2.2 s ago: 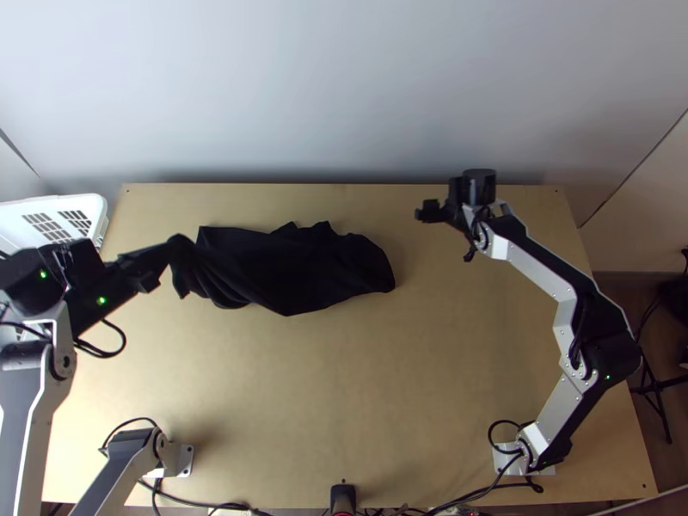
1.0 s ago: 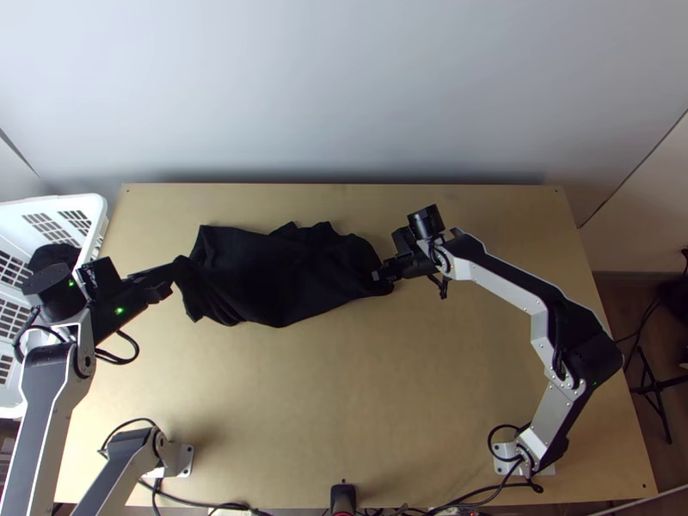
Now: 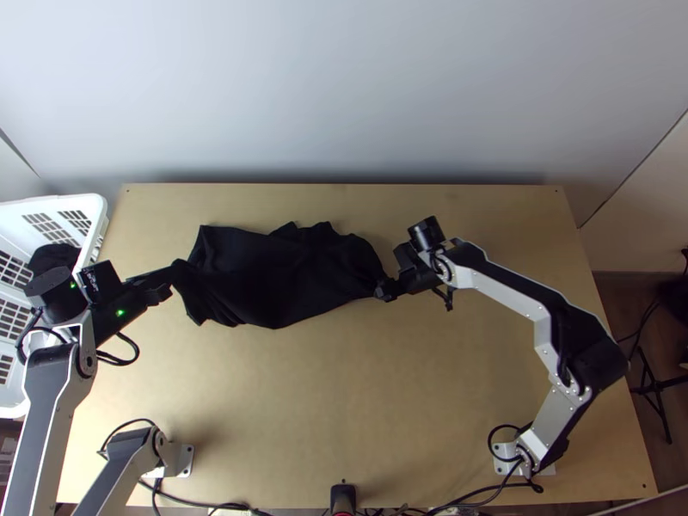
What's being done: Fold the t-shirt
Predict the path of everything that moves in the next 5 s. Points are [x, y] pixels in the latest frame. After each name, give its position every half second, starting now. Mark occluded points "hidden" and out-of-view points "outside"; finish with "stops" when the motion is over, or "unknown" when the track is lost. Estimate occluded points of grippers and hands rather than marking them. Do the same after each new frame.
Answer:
black t-shirt: [278, 274] [283, 269] [293, 259] [330, 231] [349, 227] [358, 201] [362, 137] [349, 186] [342, 249] [338, 254] [331, 252]
robot's left gripper: [173, 272] [166, 271] [163, 257] [168, 225] [202, 206] [174, 179] [125, 103] [180, 166] [204, 245] [201, 264] [202, 272]
robot's right gripper: [386, 292] [385, 275] [417, 214] [507, 168] [495, 142] [535, 108] [583, 47] [475, 151] [439, 298] [438, 285] [406, 252]

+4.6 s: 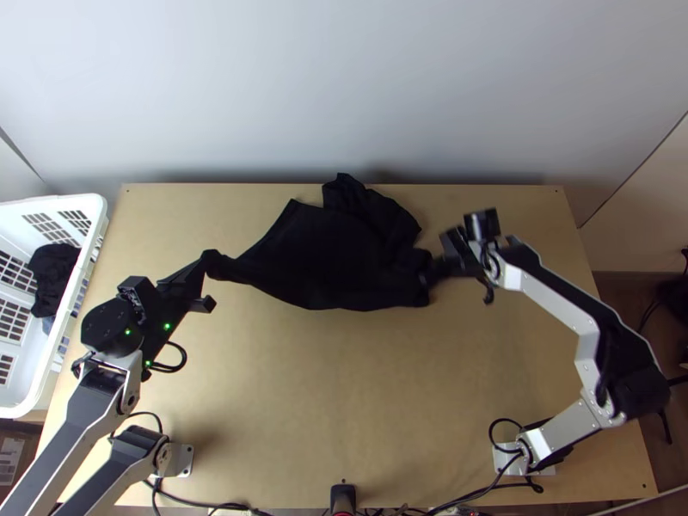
black t-shirt: [335, 253] [330, 252] [331, 254] [331, 254] [331, 254] [330, 254] [329, 254] [330, 255] [333, 260] [338, 269] [339, 272]
robot's left gripper: [201, 265] [202, 273] [206, 279] [205, 277] [201, 277] [199, 276] [199, 276] [199, 282] [208, 295] [230, 336] [247, 366]
robot's right gripper: [433, 270] [401, 255] [440, 251] [444, 295] [429, 296] [409, 285] [403, 282] [419, 273] [448, 272] [456, 281] [452, 286]

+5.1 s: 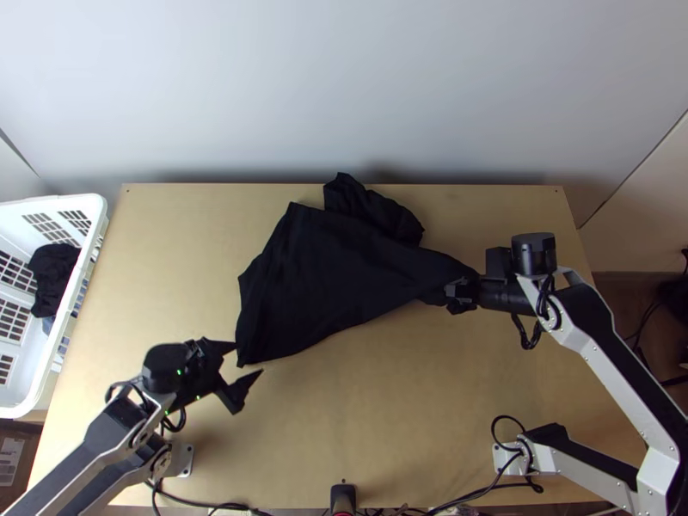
robot's left gripper: [246, 362] [240, 334] [256, 295] [272, 276] [274, 278] [278, 279] [274, 287] [277, 283] [275, 282] [279, 292] [283, 288]
robot's right gripper: [450, 288] [448, 296] [450, 302] [452, 303] [452, 301] [452, 300] [453, 296] [457, 295] [460, 292] stops

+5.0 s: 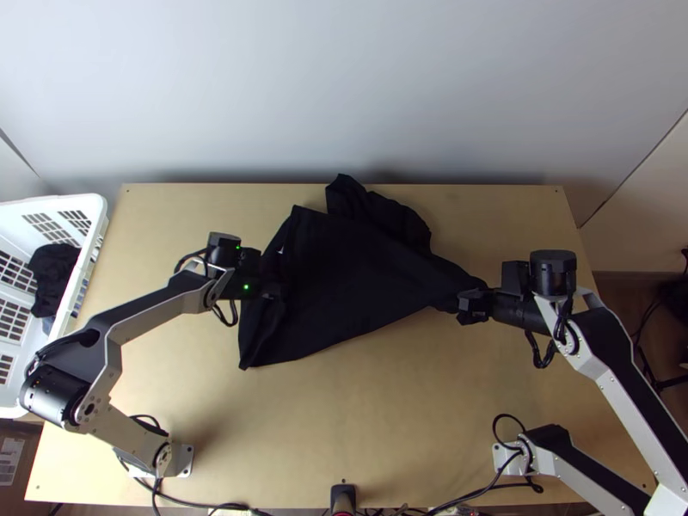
black t-shirt: [345, 277] [351, 275] [355, 255] [361, 210] [375, 207] [376, 280] [376, 327] [361, 310] [350, 299] [361, 273] [369, 247]
robot's left gripper: [283, 288] [260, 289] [216, 236] [157, 163] [87, 119] [4, 191] [4, 254] [111, 239] [180, 217] [215, 181] [223, 169]
robot's right gripper: [464, 296] [475, 285] [516, 244] [554, 147] [629, 83] outside outside [539, 235] [465, 220] [454, 172] [446, 146]

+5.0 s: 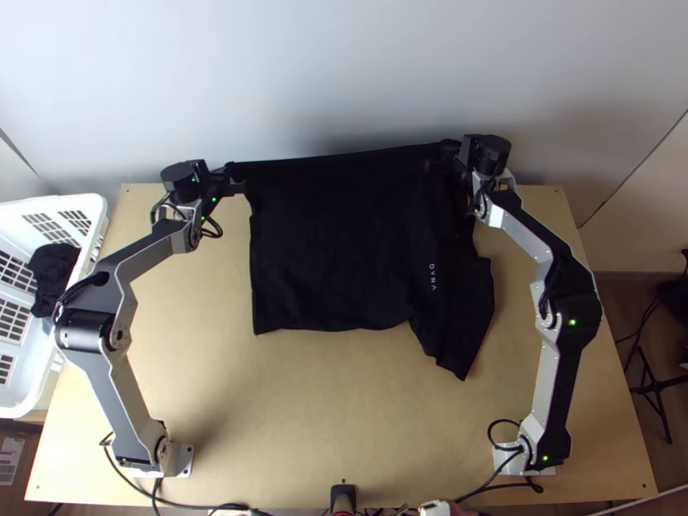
black t-shirt: [369, 247] [372, 263] [374, 272] stops
robot's left gripper: [223, 169] [232, 194] [235, 223] [236, 241] [235, 250] [239, 300] [244, 326] [249, 325] [248, 323] [253, 315] [260, 316]
robot's right gripper: [446, 146] [452, 177] [454, 216] [444, 248] [452, 254] [483, 288] [482, 320] [476, 347] [473, 359] [469, 366] [462, 358]

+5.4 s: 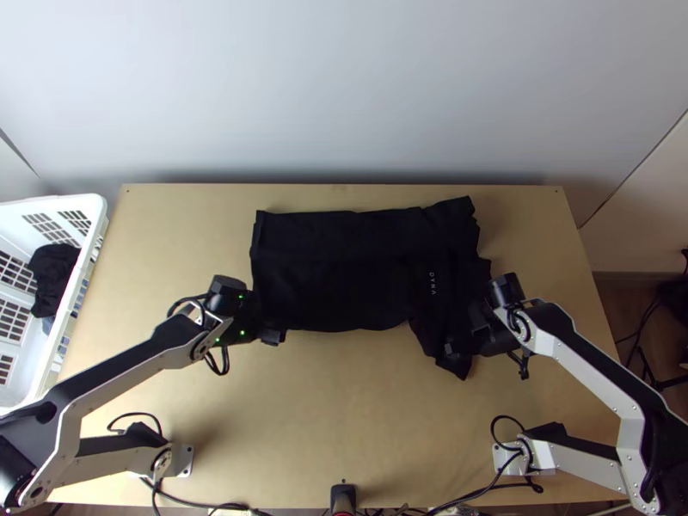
black t-shirt: [375, 274] [373, 269] [367, 252] [362, 238] [358, 235] [357, 236] [357, 236] [357, 236] [357, 236] [361, 236] [364, 235]
robot's left gripper: [272, 328] [267, 316] [246, 274] [228, 229] [231, 215] [237, 227] [236, 220] [237, 235] [241, 248] [264, 246] [271, 249]
robot's right gripper: [459, 352] [457, 319] [476, 262] [479, 207] [464, 191] [454, 210] [474, 204] [489, 204] [489, 199] [491, 206] [488, 215]

